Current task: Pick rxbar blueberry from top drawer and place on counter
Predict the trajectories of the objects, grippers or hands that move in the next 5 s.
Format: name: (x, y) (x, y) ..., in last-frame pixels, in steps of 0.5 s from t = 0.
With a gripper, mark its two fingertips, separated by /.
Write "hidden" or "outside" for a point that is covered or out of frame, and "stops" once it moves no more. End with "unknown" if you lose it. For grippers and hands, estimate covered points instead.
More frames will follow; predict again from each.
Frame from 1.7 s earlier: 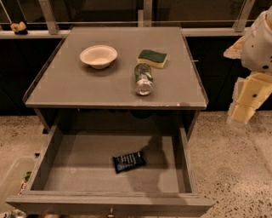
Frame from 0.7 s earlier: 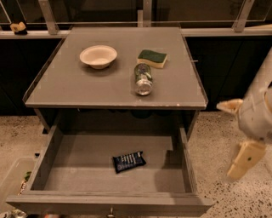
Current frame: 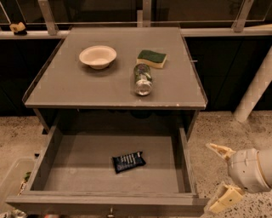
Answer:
robot gripper with yellow fingers: (206, 145)/(207, 212) (206, 146)/(205, 215) (189, 145)/(194, 211) (172, 142)/(182, 205) (171, 140)/(179, 203) (171, 135)/(176, 199) (170, 127)/(175, 190) (162, 112)/(170, 171) (157, 119)/(166, 174) (152, 126)/(162, 178) (145, 126)/(155, 179)

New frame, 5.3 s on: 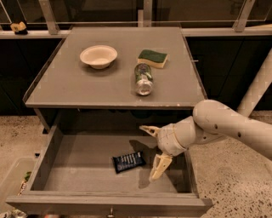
dark blue rxbar blueberry: (129, 162) (129, 162) (129, 162) (129, 162) (129, 162) (129, 164) (129, 168) (132, 172) (137, 172) (143, 172) (147, 169)
robot gripper with yellow fingers: (140, 127)/(151, 180) (134, 136)/(146, 185) (129, 141)/(142, 188) (126, 145)/(139, 188) (125, 150)/(136, 185) (125, 154)/(133, 181) (125, 159)/(132, 180) (129, 163)/(134, 179) (135, 163)/(139, 181) (141, 162)/(144, 183) (144, 158)/(148, 181)

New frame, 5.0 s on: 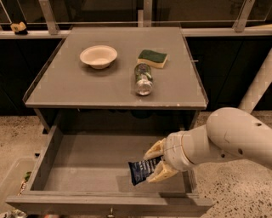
dark blue rxbar blueberry: (147, 169) (136, 147) (124, 116) (124, 101) (124, 86) (121, 80) (119, 74) (120, 77) (119, 78) (117, 77) (117, 77)
robot gripper with yellow fingers: (144, 158)/(148, 181) (133, 136)/(138, 158) (120, 103)/(127, 126) (120, 89)/(128, 110) (121, 75)/(129, 95) (118, 69)/(126, 88) (116, 63)/(124, 81) (116, 69)/(125, 84) (115, 70)/(124, 85) (113, 70)/(121, 84) (112, 67)/(120, 83)

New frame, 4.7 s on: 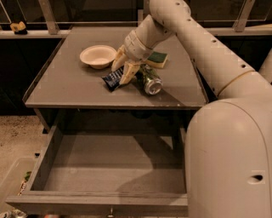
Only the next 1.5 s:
robot gripper with yellow fingers: (113, 70)/(121, 83) (111, 66)/(120, 82) (110, 63)/(120, 81) (109, 60)/(119, 80)

